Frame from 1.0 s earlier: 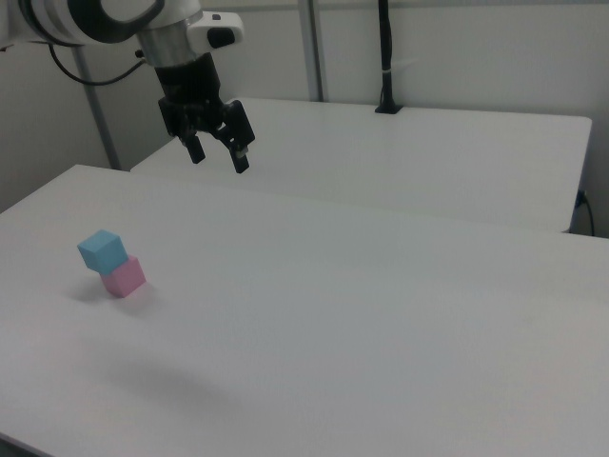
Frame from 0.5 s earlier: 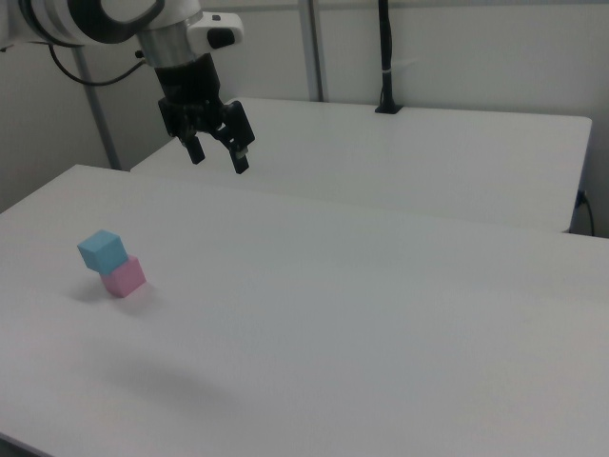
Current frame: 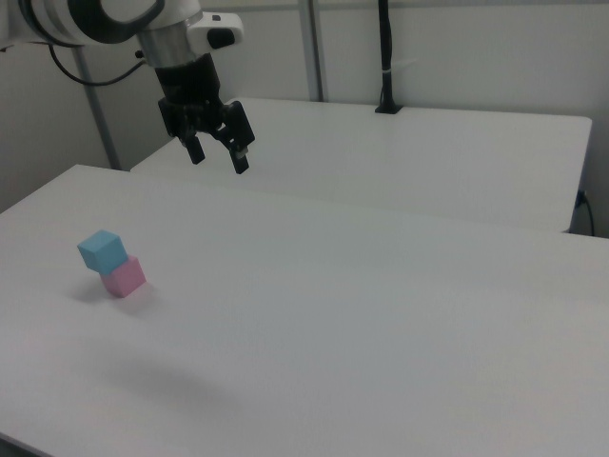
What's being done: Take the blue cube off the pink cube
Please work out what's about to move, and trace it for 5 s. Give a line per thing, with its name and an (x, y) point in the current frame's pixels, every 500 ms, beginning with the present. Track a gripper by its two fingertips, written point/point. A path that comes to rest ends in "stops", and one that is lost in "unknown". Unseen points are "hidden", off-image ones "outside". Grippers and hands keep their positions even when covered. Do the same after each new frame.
blue cube: (103, 252) (103, 252) (103, 252) (103, 252) (103, 252) (109, 252) (155, 248) (201, 244) (230, 265) (241, 288) (241, 288)
gripper: (244, 173)/(203, 164) (244, 173)/(203, 165) (177, 178)/(135, 173) (109, 206)/(72, 193) (106, 242)/(75, 230) (118, 259)/(89, 249) (115, 241)/(94, 234) (209, 237)/(184, 231) (248, 279)/(222, 276) (261, 286)/(222, 282) (259, 215)/(218, 211)

